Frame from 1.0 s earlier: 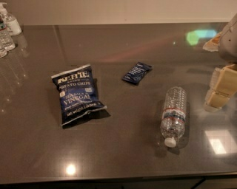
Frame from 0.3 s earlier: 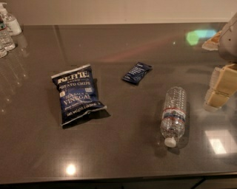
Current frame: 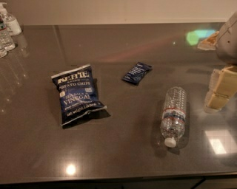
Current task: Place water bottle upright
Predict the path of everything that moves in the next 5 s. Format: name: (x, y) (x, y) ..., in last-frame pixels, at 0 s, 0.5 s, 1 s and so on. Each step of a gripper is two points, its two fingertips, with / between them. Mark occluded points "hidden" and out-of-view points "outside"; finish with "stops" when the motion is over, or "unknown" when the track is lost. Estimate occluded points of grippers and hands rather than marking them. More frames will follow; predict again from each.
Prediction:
clear plastic water bottle: (174, 116) (174, 116) (174, 116) (174, 116) (174, 116) (174, 116) (174, 116) (174, 115) (173, 112) (173, 101) (173, 86)
robot gripper: (198, 47)/(208, 111) (178, 56)/(205, 124) (159, 68)/(202, 134) (143, 81)/(200, 139) (138, 92)/(201, 136) (137, 101)/(204, 132) (140, 106)/(207, 130) (148, 113)/(195, 130) (157, 116)/(184, 127) (156, 103)/(182, 117) (156, 83)/(178, 101)

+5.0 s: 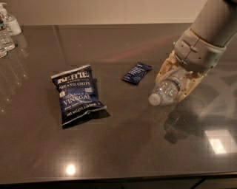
clear plastic water bottle: (173, 86) (174, 73) (177, 68) (180, 71) (184, 73) (184, 78) (185, 82) (185, 86) (184, 89) (181, 90) (164, 94)
robot gripper: (156, 83)/(178, 101) (159, 62)/(175, 86) (166, 50)/(175, 79) (172, 53)/(178, 79) (178, 56)/(181, 80) (182, 61)/(181, 83) (184, 66)/(184, 87) (186, 69)/(186, 90) (185, 72)/(185, 93) (183, 74)/(183, 94) (180, 72)/(191, 107)

